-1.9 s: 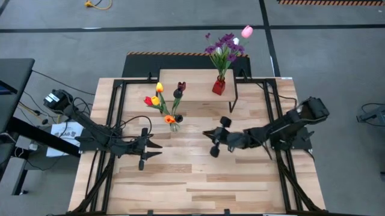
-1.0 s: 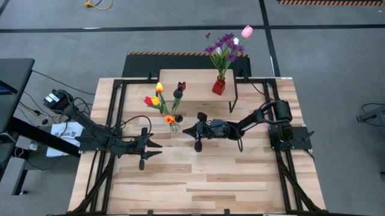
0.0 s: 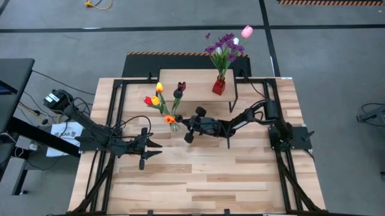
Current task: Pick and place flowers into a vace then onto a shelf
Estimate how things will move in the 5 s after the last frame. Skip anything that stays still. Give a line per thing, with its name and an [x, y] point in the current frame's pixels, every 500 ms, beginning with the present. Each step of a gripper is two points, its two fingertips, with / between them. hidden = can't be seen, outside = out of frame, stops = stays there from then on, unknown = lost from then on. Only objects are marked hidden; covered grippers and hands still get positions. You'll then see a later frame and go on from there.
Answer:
robot's right gripper: [181, 120]/[181, 120] [181, 121]/[181, 121] [177, 129]/[177, 129] [172, 127]/[172, 127] [173, 123]/[173, 123] [172, 118]/[172, 118] [172, 124]/[172, 124] [181, 119]/[181, 119] [181, 112]/[181, 112] [179, 117]/[179, 117] [179, 118]/[179, 118]

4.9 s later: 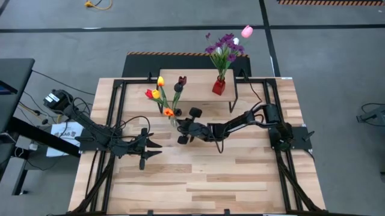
robot's left gripper: [162, 148]/[162, 152] [162, 148]/[162, 152] [162, 148]/[162, 152] [162, 148]/[162, 152] [162, 144]/[163, 148] [162, 137]/[164, 140] [163, 134]/[165, 137] [165, 127]/[167, 130] [162, 122]/[168, 127] [162, 115]/[169, 121] [164, 114]/[170, 119]
robot's right gripper: [177, 120]/[177, 120] [180, 112]/[180, 112] [177, 116]/[177, 116] [174, 121]/[174, 121] [176, 125]/[176, 125] [180, 126]/[180, 126] [193, 125]/[193, 125] [197, 126]/[197, 126] [198, 124]/[198, 124] [198, 121]/[198, 121] [198, 120]/[198, 120]

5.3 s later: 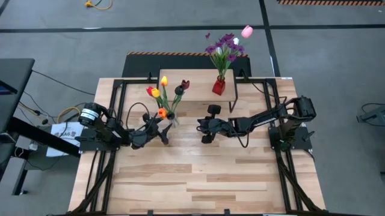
clear glass vase with tulips: [169, 102] [169, 102] [170, 102] [170, 102] [170, 102] [171, 101] [169, 102] [160, 91] [151, 80] [158, 60] [165, 58]
robot's left gripper: [167, 116]/[172, 123] [169, 114]/[174, 121] [171, 112]/[176, 119] [173, 111]/[178, 118] [173, 111]/[178, 117] [173, 111]/[178, 117] [174, 113]/[178, 118] [168, 107]/[172, 113] [161, 94]/[166, 100] [165, 74]/[170, 80] [171, 69]/[175, 74]

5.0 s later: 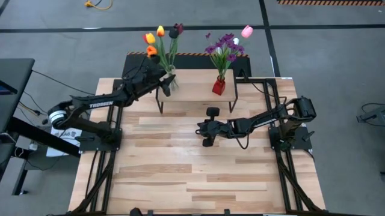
robot's left gripper: [171, 69]/[175, 74] [172, 70]/[176, 75] [172, 71]/[177, 76] [167, 70]/[174, 78] [160, 74]/[167, 83] [147, 88]/[152, 97] [151, 117]/[148, 128] [147, 124]/[142, 136] [146, 128]/[141, 140] [148, 129]/[143, 141] [149, 130]/[144, 142]
robot's right gripper: [198, 124]/[198, 124] [198, 124]/[198, 124] [199, 124]/[199, 124] [199, 124]/[199, 124] [198, 124]/[198, 124] [204, 114]/[204, 114] [216, 144]/[216, 144] [241, 143]/[241, 143] [245, 144]/[245, 144] [243, 146]/[243, 146] [243, 146]/[243, 146]

